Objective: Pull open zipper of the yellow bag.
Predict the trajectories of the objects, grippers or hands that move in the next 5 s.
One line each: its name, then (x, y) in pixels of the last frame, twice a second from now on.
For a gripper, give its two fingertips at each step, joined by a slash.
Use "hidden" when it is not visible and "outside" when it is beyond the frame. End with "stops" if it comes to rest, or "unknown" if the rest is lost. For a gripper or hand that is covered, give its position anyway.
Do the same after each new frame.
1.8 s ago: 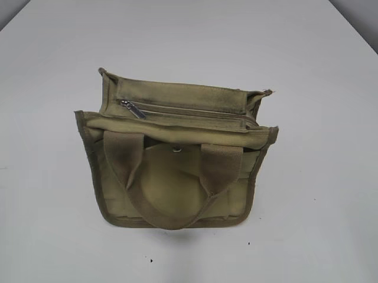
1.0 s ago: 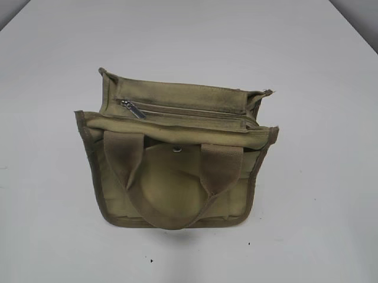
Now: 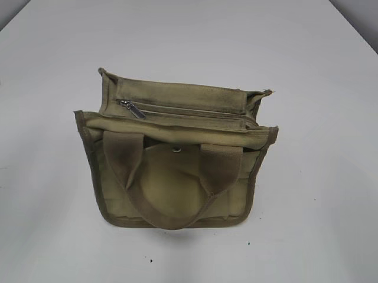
khaki yellow canvas bag: (176, 152) (176, 152) (177, 152) (177, 152) (178, 151) (180, 151) (182, 151) (185, 152) stops
robot's left gripper: outside (91, 88)/(102, 78) (121, 94)/(134, 84) (137, 87)/(137, 87) (115, 85)/(129, 80) (127, 96)/(142, 89) (142, 79)/(143, 78) (145, 80)/(146, 80) stops
robot's right gripper: outside outside (256, 95)/(274, 75) (164, 96)/(179, 74) (143, 94)/(157, 72) (142, 92)/(157, 70) (142, 99)/(156, 77) (142, 119)/(154, 100) (149, 115)/(154, 107) (159, 117)/(159, 117) (145, 103)/(157, 90)

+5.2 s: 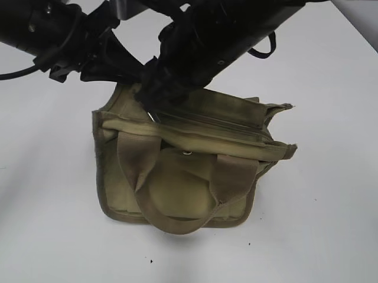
robot's left gripper: (148, 81)/(149, 81) (148, 81)/(149, 80) (148, 82)/(149, 81) (146, 83)/(147, 82) (148, 82)/(149, 82) (143, 87)/(144, 87) (142, 87)/(142, 86) (142, 82)/(143, 81) stops
robot's right gripper: (143, 105)/(155, 90) (151, 107)/(163, 91) (141, 117)/(159, 97) (167, 121)/(167, 121) (178, 103)/(178, 103) (255, 118)/(255, 118) (205, 111)/(206, 110) (163, 105)/(174, 95) (165, 113)/(178, 100) (154, 118)/(167, 103) (162, 122)/(178, 105)

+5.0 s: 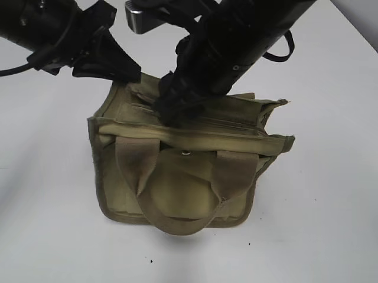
robot's left gripper: (141, 79)/(142, 79) (142, 80)/(143, 79) (143, 80)/(143, 80) (139, 81)/(140, 81) (114, 81)/(124, 79) outside/(9, 80) outside stops
robot's right gripper: (163, 122)/(178, 105) (177, 125)/(177, 124) (206, 120)/(206, 120) (297, 114)/(297, 114) (293, 105)/(294, 105) outside outside outside stops

